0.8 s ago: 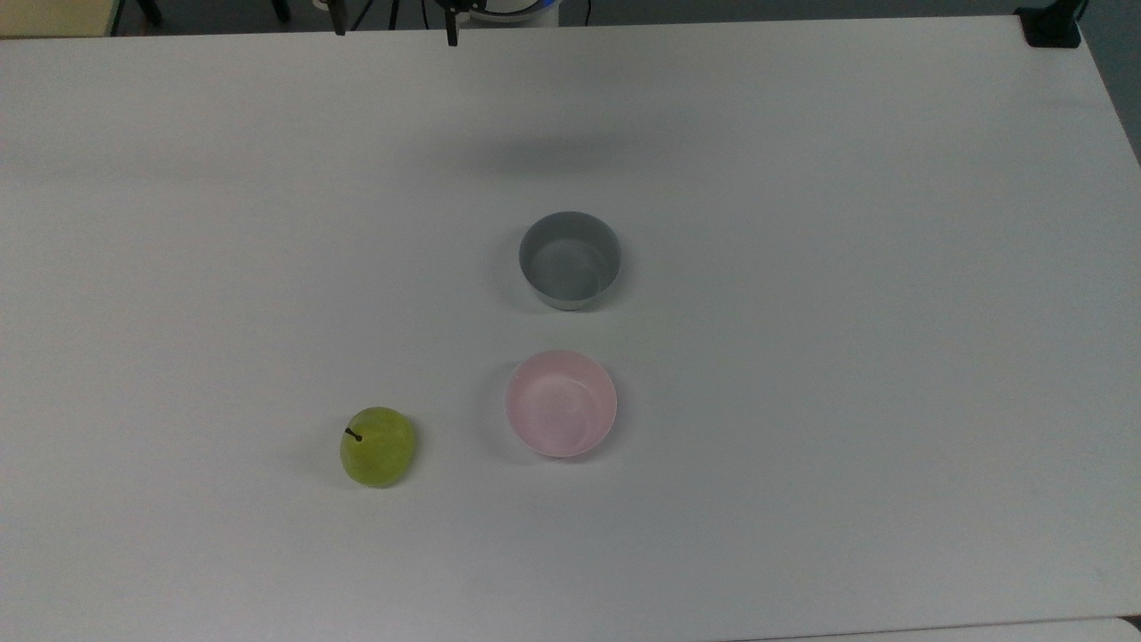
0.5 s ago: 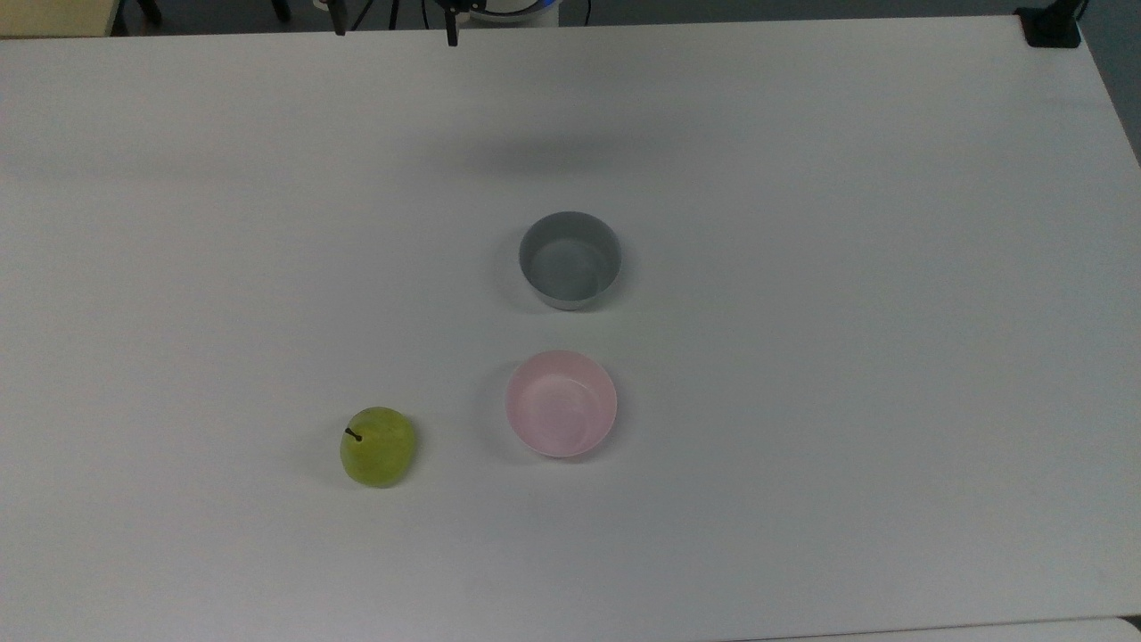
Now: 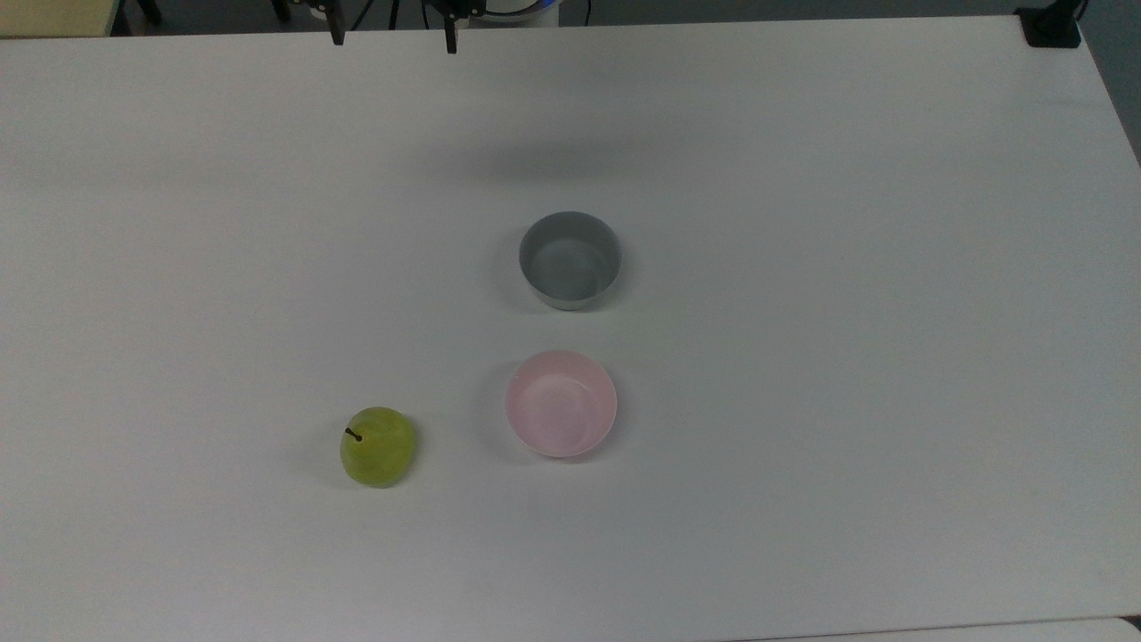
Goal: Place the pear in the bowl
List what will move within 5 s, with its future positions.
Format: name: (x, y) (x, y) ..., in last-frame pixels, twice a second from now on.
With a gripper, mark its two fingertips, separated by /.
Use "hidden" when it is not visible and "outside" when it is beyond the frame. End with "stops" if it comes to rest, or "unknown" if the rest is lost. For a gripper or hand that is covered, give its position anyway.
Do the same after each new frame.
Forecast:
green pear: (378, 448) (378, 448) (378, 448) (378, 448) (378, 448) (373, 450) (367, 452) (350, 451) (329, 424) (440, 404) (526, 386)
gripper: (344, 37)/(447, 45) (320, 147)/(420, 156) (305, 281)/(400, 290) (308, 367)/(399, 375) (316, 426)/(405, 432) (329, 442)/(404, 447) (335, 447)/(396, 451) (317, 447)/(381, 453) (289, 417)/(359, 425) (389, 406)/(457, 409) (509, 382)/(573, 379)

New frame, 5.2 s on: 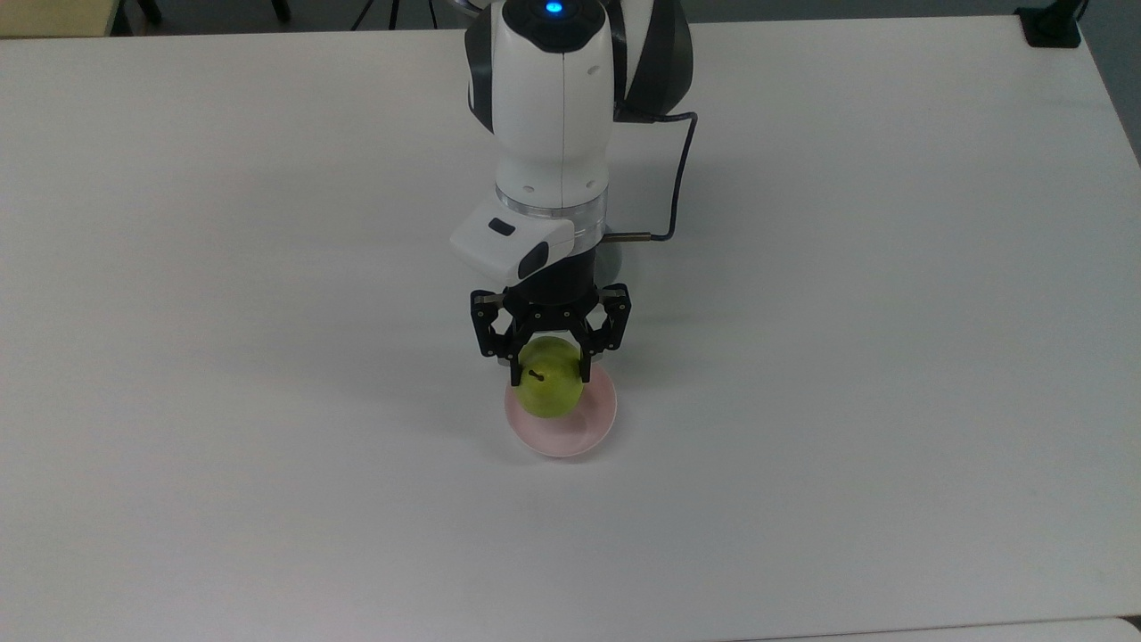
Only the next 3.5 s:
green pear: (549, 378) (561, 393) (561, 394) (557, 388) (564, 411) stops
gripper: (518, 380)/(581, 377) (530, 395)/(591, 391) (534, 401)/(594, 397) (528, 400)/(600, 394) (524, 398)/(602, 394) (503, 337)/(594, 335) (456, 193)/(553, 199) (354, 45)/(456, 55)

